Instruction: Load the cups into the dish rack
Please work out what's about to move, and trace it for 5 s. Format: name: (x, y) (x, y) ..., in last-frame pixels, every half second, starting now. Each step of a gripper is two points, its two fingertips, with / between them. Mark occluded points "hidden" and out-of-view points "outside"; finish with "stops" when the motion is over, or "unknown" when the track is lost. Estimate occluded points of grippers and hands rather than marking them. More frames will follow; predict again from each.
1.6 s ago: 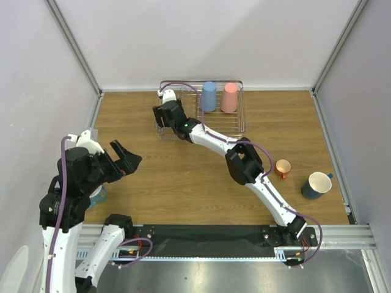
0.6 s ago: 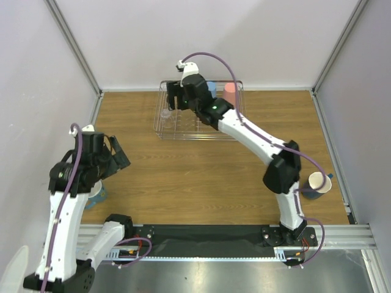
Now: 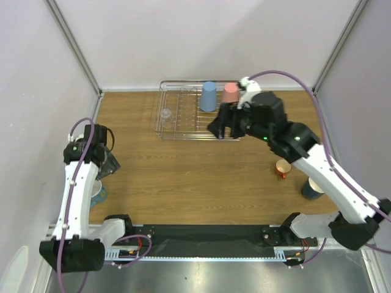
light blue patterned mug: (96, 193) (97, 190) (98, 187) (98, 184) (140, 142) (170, 131) (179, 120) (181, 120) (181, 119) (186, 116) (195, 111)
robot's left gripper: (91, 184)/(110, 173) (92, 183)/(108, 172) (95, 186)/(106, 177) (104, 178)/(104, 177) (140, 132)/(141, 132) (168, 115)/(168, 115) (175, 109)/(174, 108) (177, 108)/(177, 108) (178, 106)/(177, 105) (183, 124)/(172, 102) (167, 133)/(162, 110)
robot's right gripper: (209, 126)/(226, 123) (237, 130)/(255, 129) (247, 130)/(267, 129) (242, 129)/(261, 128) (212, 125)/(227, 123) (198, 121)/(204, 114) (193, 120)/(196, 109) (185, 127)/(187, 115) (181, 125)/(183, 115) (188, 121)/(191, 114) (195, 115)/(203, 111)

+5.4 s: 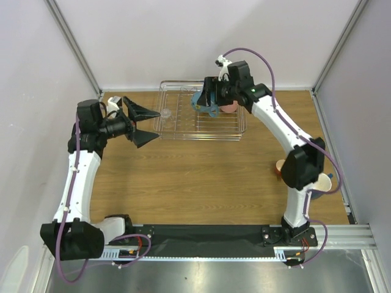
light blue patterned mug: (204, 102) (210, 106) (211, 112) stops
robot's right gripper: (199, 103)/(213, 101) (205, 107)/(220, 105) (204, 115)/(220, 112) (202, 119)/(217, 115) (202, 119)/(217, 115) (202, 118)/(217, 115) (201, 118)/(217, 114) (201, 118)/(218, 114) (202, 117)/(220, 113) (205, 103)/(224, 100) (247, 105)/(263, 107)

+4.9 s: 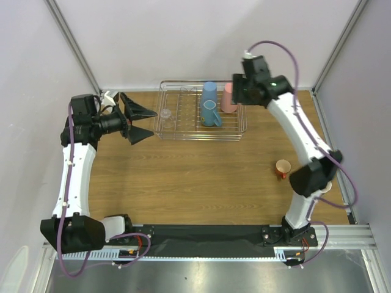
small orange cup: (282, 168) (282, 168) (282, 168) (282, 168) (282, 168) (283, 164) (249, 120) (227, 95) (214, 101) (209, 104) (208, 104)
robot's left gripper: (154, 132)/(157, 114) (173, 130)/(182, 116) (181, 135)/(192, 123) (178, 136)/(190, 126) (176, 139)/(188, 129) (176, 135)/(189, 126) (182, 114)/(191, 115) (193, 107)/(204, 111) (195, 92)/(203, 110) (203, 94)/(211, 115) (202, 92)/(212, 111)
robot's right gripper: (235, 101)/(250, 101) (288, 134)/(301, 141) (284, 153)/(293, 158) (277, 154)/(286, 159) (274, 161)/(282, 165) (278, 162)/(278, 162) (251, 112)/(251, 112) (230, 86)/(230, 86) (214, 99)/(214, 99) stops

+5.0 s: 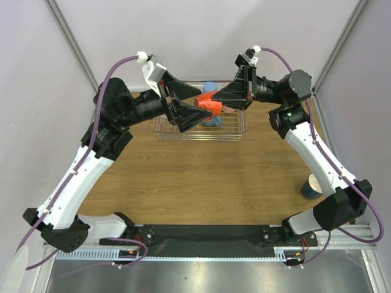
small orange cup: (208, 104) (205, 103) (203, 103) (202, 103) (203, 102) (215, 92) (224, 104) (229, 118) (230, 123) hidden hidden
robot's left gripper: (202, 91)/(212, 111) (207, 98)/(215, 117) (208, 100)/(215, 115) (209, 100)/(215, 113) (209, 102)/(216, 113) (209, 93)/(223, 97) (220, 100)/(235, 104) (223, 116)/(237, 119) (225, 123)/(238, 125) (225, 127)/(238, 128) (225, 127)/(239, 128)
robot's right gripper: (211, 98)/(211, 98) (208, 98)/(208, 98) (206, 99)/(206, 99) (205, 99)/(205, 99) (209, 92)/(204, 102) (257, 102)/(266, 119) (271, 131)/(287, 146) (275, 136)/(291, 152) (275, 139)/(291, 155) stops

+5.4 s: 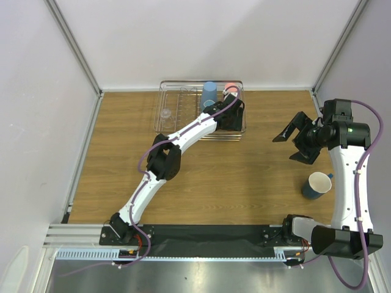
robot's left gripper: (225, 128)/(239, 129) (226, 128)/(239, 129) (225, 131)/(238, 132) (225, 131)/(239, 132) (222, 132)/(239, 133) (221, 130)/(238, 132) (221, 129)/(239, 131) (227, 121)/(246, 123) (216, 101)/(237, 104) (200, 130)/(219, 138) (182, 142)/(197, 155)
robot's right gripper: (275, 140)/(290, 156) (276, 140)/(292, 156) (277, 140)/(293, 156) (277, 139)/(293, 156) (277, 139)/(292, 155) (277, 138)/(292, 154) (277, 137)/(292, 153) (276, 137)/(291, 153) (283, 140)/(300, 154) (298, 149)/(316, 162) (307, 162)/(323, 175)

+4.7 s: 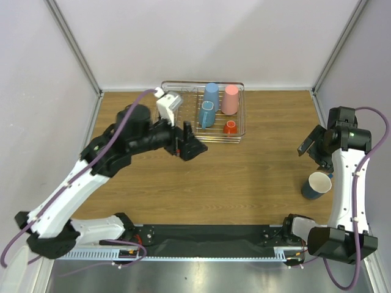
dark blue mug with white interior: (316, 186) (316, 186) (316, 186) (316, 186) (300, 174) (251, 164) (229, 169) stops
robot's left gripper: (190, 136)/(207, 146) (175, 149)/(190, 164) (172, 147)/(189, 161) (172, 143)/(189, 156) (172, 140)/(190, 152) (171, 133)/(191, 142) (157, 130)/(179, 131) (158, 134)/(179, 134) (181, 149)/(198, 150) (210, 163)/(226, 168) (213, 166)/(222, 169)
robot's right gripper: (302, 155)/(319, 168) (307, 165)/(322, 176) (304, 172)/(317, 182) (302, 175)/(309, 181) (293, 172)/(294, 172) (232, 157)/(233, 157) (220, 170)/(221, 170) (211, 170)/(225, 165) (249, 131)/(265, 134) (263, 130)/(277, 136) (262, 130)/(276, 136)

